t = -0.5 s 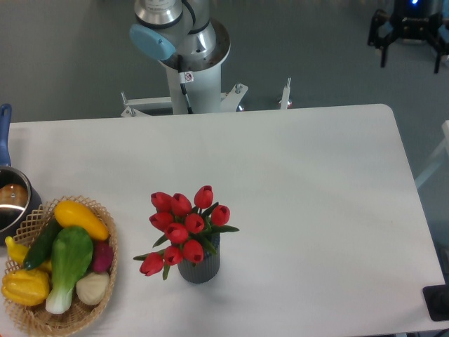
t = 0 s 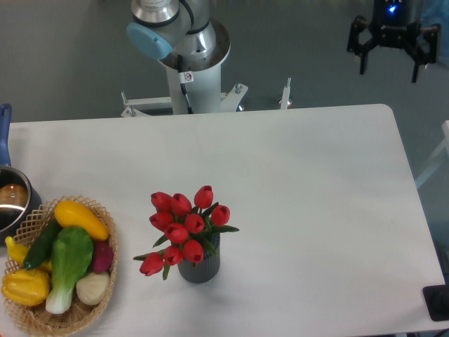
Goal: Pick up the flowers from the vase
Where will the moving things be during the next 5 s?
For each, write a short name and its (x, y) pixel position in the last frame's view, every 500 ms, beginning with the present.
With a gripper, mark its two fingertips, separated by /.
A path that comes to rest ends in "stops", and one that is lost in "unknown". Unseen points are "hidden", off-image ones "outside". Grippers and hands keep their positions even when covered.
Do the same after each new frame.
gripper: (413, 77)/(364, 71) (404, 89)/(355, 82) (388, 110)/(341, 103) (360, 138)/(314, 126) (318, 178)/(277, 158) (294, 199)/(255, 174) (264, 223)/(229, 194) (248, 231)/(216, 201) (233, 238)/(201, 206) (227, 243)/(195, 211) (217, 248)/(186, 215)

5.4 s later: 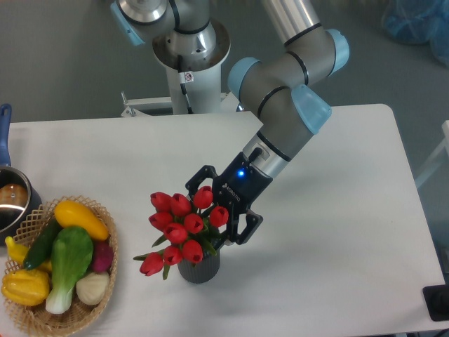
red tulip bouquet: (186, 232) (185, 230) (187, 233) (186, 232) (182, 230) (187, 219) (194, 202) (197, 188) (200, 175) (201, 163) (217, 154)
gripper: (216, 248)/(186, 215) (207, 246)/(185, 221) (206, 244)/(188, 224) (204, 242)/(189, 226) (201, 241)/(187, 225) (203, 232)/(188, 216) (210, 218)/(192, 201) (216, 203)/(197, 186) (216, 192)/(197, 174) (217, 183)/(196, 164) (226, 173)/(203, 152)

